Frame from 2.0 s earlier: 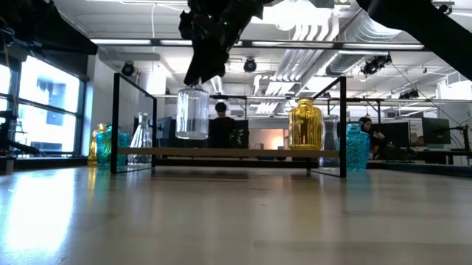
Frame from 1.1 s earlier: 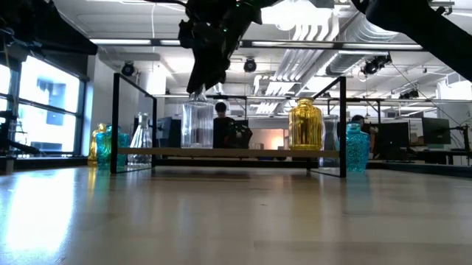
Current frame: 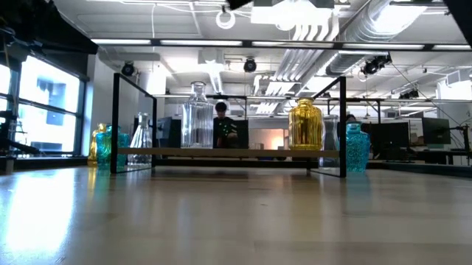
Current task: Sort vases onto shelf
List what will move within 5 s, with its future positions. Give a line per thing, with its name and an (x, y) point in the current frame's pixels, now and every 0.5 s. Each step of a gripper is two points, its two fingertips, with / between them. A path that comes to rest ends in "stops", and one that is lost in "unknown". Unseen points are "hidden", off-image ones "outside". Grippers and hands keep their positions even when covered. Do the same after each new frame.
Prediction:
robot's left gripper: (100, 51)/(100, 49) (101, 49)/(101, 47) (108, 32)/(109, 29) (107, 4)/(108, 1) stops
robot's right gripper: (231, 2)/(233, 7) outside/(298, 5) (329, 51)/(332, 52) (335, 73)/(338, 76) (329, 100)/(332, 100) (339, 104)/(339, 104) (343, 102)/(340, 103) (332, 110)/(329, 110) (327, 106)/(325, 108) (326, 111)/(324, 112) (328, 110)/(326, 113)

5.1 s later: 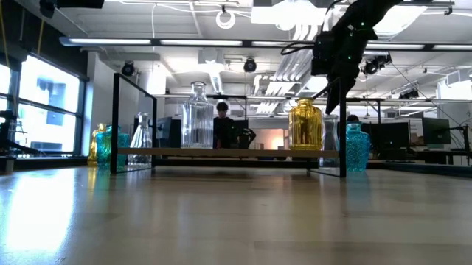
clear tapered glass vase: (330, 142) (330, 142) (330, 142) (330, 136) (330, 128) (330, 106) (306, 72) (273, 56) (248, 73) (243, 94) (247, 100)
robot's right gripper: (328, 110)/(327, 113) (330, 118)/(328, 120) (328, 125)/(327, 127) (328, 125)/(328, 125) (334, 123)/(334, 123) (332, 90)/(332, 90) (319, 42)/(319, 42) (278, 34)/(278, 34) (258, 58)/(258, 58) (251, 77)/(251, 77) (254, 71)/(254, 71)

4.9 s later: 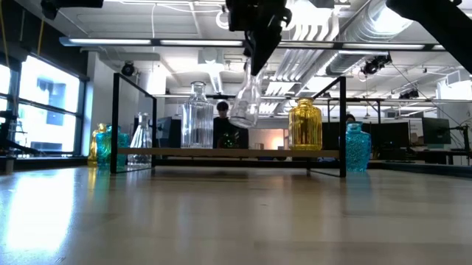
clear tapered glass vase: (247, 99) (248, 105) (242, 113) (235, 104) (230, 92) (227, 98) (228, 112) (227, 115) (225, 117) stops
robot's right gripper: (255, 72)/(255, 72) (255, 78)/(255, 78) (245, 91)/(245, 91) (246, 92)/(246, 92) (235, 72)/(235, 72) (236, 76)/(236, 76) (236, 94)/(236, 94) (236, 94)/(236, 94) (235, 98)/(235, 98) stops

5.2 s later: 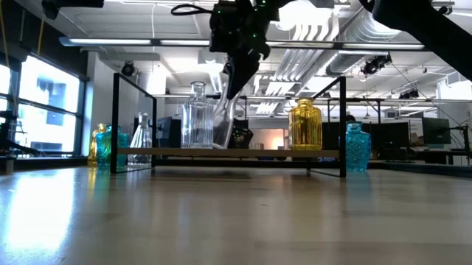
clear tapered glass vase: (223, 118) (215, 118) (215, 118) (215, 118) (215, 118) (214, 118) (211, 118) (209, 118) stops
robot's right gripper: (232, 96)/(231, 97) (229, 80)/(227, 81) (238, 87)/(238, 88) (234, 84)/(234, 84) (233, 97)/(233, 97) (227, 93)/(227, 93) (224, 91)/(224, 91) (221, 89)/(221, 89) (217, 86)/(217, 86) (216, 85)/(216, 85) (240, 79)/(240, 79)

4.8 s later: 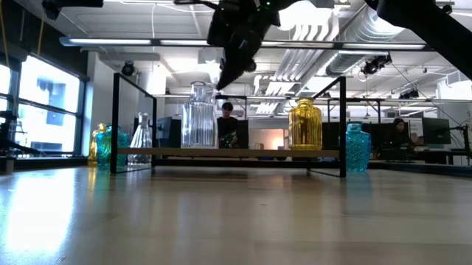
robot's left gripper: (106, 4)/(106, 0) (105, 10)/(105, 6) outside outside outside outside outside outside outside outside outside
robot's right gripper: (221, 88)/(221, 88) (263, 38)/(263, 38) outside outside outside outside outside outside outside outside outside

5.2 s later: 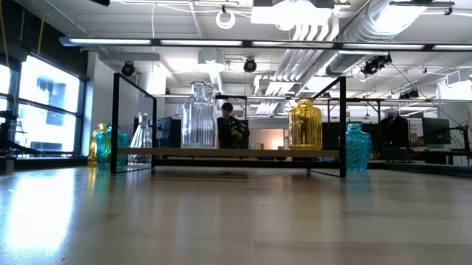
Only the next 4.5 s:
robot's left gripper: (112, 5)/(112, 1) (83, 35)/(87, 32) (68, 78)/(67, 80) (91, 91)/(90, 93) (106, 105)/(106, 106) (111, 118)/(107, 118) (118, 120)/(113, 119) (117, 128)/(114, 128) (122, 128)/(119, 126) (119, 132)/(116, 129)

